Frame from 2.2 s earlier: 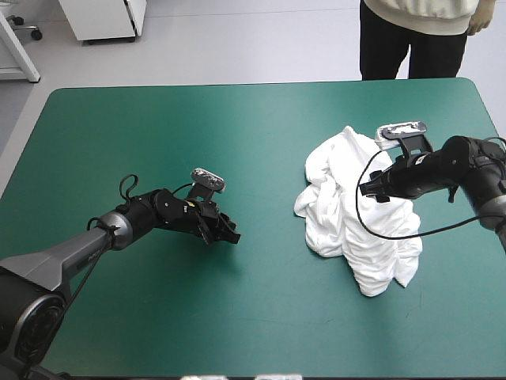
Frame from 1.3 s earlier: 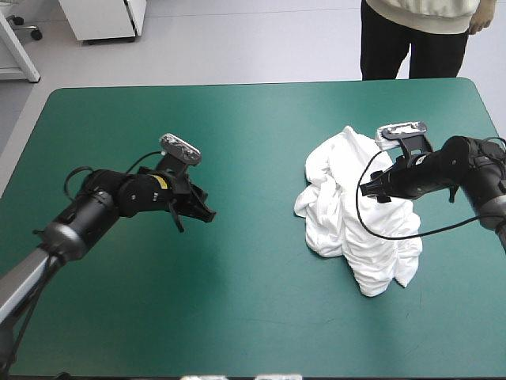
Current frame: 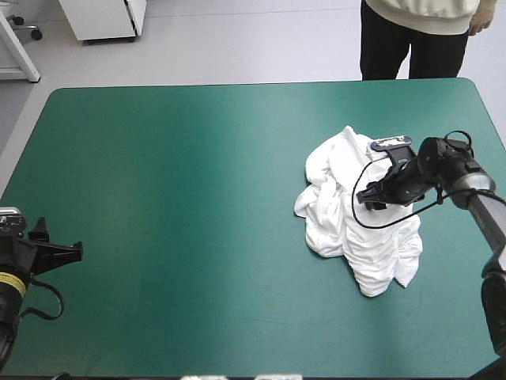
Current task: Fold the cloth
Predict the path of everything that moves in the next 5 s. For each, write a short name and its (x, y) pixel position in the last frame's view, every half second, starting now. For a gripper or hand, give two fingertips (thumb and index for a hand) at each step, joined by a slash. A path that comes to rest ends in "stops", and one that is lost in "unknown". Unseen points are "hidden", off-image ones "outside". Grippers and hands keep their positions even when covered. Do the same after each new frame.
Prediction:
white shirt: (358, 211) (354, 209) (288, 226) (253, 242) (227, 258) stops
left gripper: (43, 219)/(44, 239) (45, 219)/(47, 240) (47, 220)/(49, 241) (62, 226)/(69, 239) (79, 234)/(92, 237) (133, 213)/(135, 225) (165, 206)/(159, 223) (166, 216)/(161, 227) (164, 223)/(161, 227) stops
right gripper: (368, 186)/(375, 208) (366, 202)/(370, 210) (300, 224)/(303, 229) (263, 231)/(273, 241) (235, 234)/(253, 252) (288, 189)/(308, 210) (321, 169)/(341, 192) (321, 169)/(341, 192) (320, 189)/(338, 213) (308, 248)/(325, 271) (300, 283)/(312, 298)

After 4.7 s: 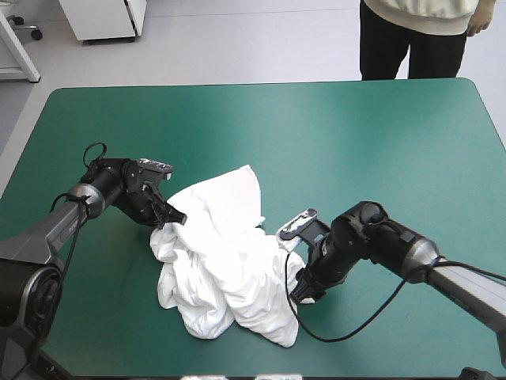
white shirt: (227, 258) (227, 258) (229, 257) (233, 249) (235, 233) (238, 217) (243, 214) (251, 220) (259, 225) stops
left gripper: (164, 223)/(161, 227) (164, 223)/(161, 227) (163, 220)/(160, 224) (162, 215)/(159, 219) outside outside outside outside (177, 147)/(175, 153) (175, 141)/(171, 155) (173, 135)/(167, 158)
right gripper: (300, 275)/(317, 297) (299, 287)/(308, 298) (305, 282)/(309, 287) (314, 262)/(318, 267) outside outside outside outside (367, 131)/(369, 137) (376, 119)/(380, 132) (387, 104)/(394, 126)

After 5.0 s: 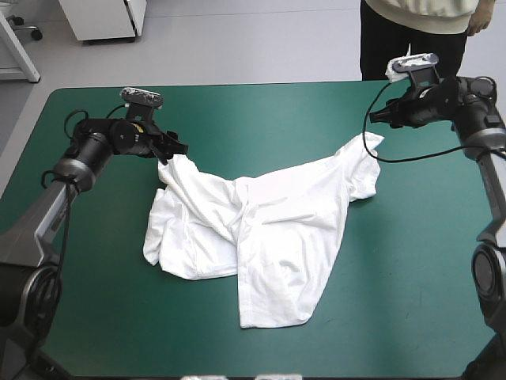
white shirt: (260, 226) (260, 226) (260, 226) (260, 226) (260, 226) (260, 226) (260, 226) (260, 226) (261, 225) (256, 213) (261, 163)
left gripper: (173, 135)/(168, 158) (155, 192)/(151, 217) (147, 231)/(143, 256) (155, 240)/(150, 262) (155, 252)/(151, 260) (154, 255)/(151, 260) (154, 255)/(151, 260) (154, 255)/(151, 260) (154, 255)/(151, 260) (149, 217)/(147, 222) (113, 114)/(111, 121)
right gripper: (387, 104)/(394, 126) (395, 107)/(402, 134) (400, 110)/(407, 141) (399, 112)/(407, 143) (396, 114)/(404, 145) (328, 194)/(345, 218) (293, 267)/(314, 286) (280, 321)/(300, 335) (288, 321)/(298, 328) (306, 247)/(310, 252) (344, 117)/(349, 125)

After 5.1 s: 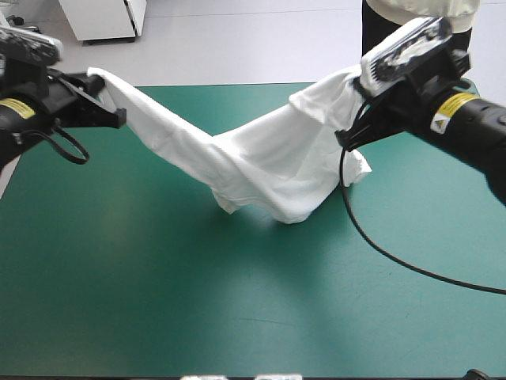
white shirt: (264, 146) (261, 150) (253, 202) (268, 223) stops
left gripper: (100, 81)/(97, 89) outside outside (112, 121)/(110, 128) (153, 115)/(151, 121) (168, 128)/(166, 137) (158, 126)/(155, 147) (138, 153)/(136, 175) (157, 168)/(153, 188) (162, 174)/(157, 190) (149, 180)/(146, 187)
right gripper: (357, 82)/(361, 90) outside outside (368, 108)/(371, 115) (372, 92)/(374, 99) (370, 95)/(373, 105) (386, 72)/(392, 97) (405, 102)/(413, 135) (407, 141)/(415, 176) (397, 170)/(406, 203) (378, 224)/(389, 253)
human hand: outside outside outside (440, 2)/(449, 4) (474, 32)/(476, 37) (476, 30)/(479, 32) (474, 30)/(476, 35) (474, 31)/(476, 36) (467, 35)/(468, 40) stops

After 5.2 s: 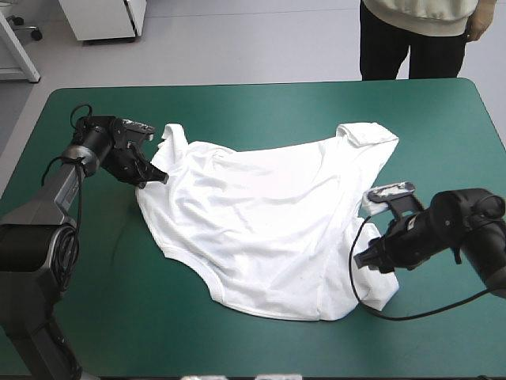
white shirt: (270, 221) (270, 221) (270, 221) (270, 221) (267, 217) (264, 208) (265, 192) (266, 176) (259, 180) (260, 199) (264, 209)
left gripper: (145, 182)/(142, 186) (146, 183)/(143, 187) (147, 184)/(144, 188) (147, 184)/(144, 188) (146, 177)/(143, 182) (142, 165)/(139, 170) outside outside outside outside (153, 89)/(151, 95)
right gripper: (372, 243)/(383, 271) (366, 273)/(380, 299) (360, 292)/(375, 316) (361, 294)/(372, 309) (366, 282)/(370, 287) (363, 256)/(366, 263) outside outside (486, 24)/(493, 33) (415, 53)/(420, 61) (349, 86)/(351, 93)

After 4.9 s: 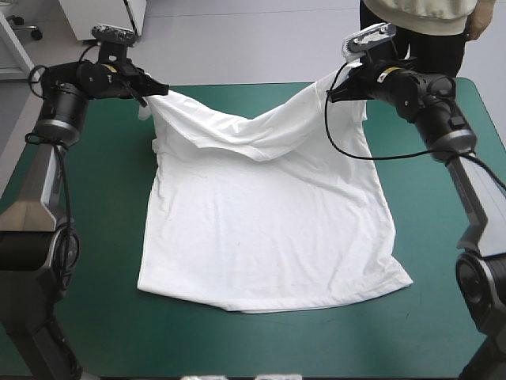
left gripper: (148, 82)/(146, 88) (168, 112)/(165, 118) (170, 101)/(165, 122) (149, 100)/(145, 126) (130, 170)/(125, 200) (136, 249)/(131, 278) (147, 264)/(143, 290) (153, 265)/(151, 282) (157, 269)/(155, 275) stops
right gripper: (350, 80)/(353, 87) (344, 104)/(346, 110) (357, 83)/(361, 105) (393, 63)/(399, 93) (429, 83)/(437, 119) (422, 121)/(430, 158) (414, 141)/(421, 177) (408, 182)/(416, 216) (402, 238)/(410, 268) (389, 256)/(398, 283) (391, 278)/(395, 283)

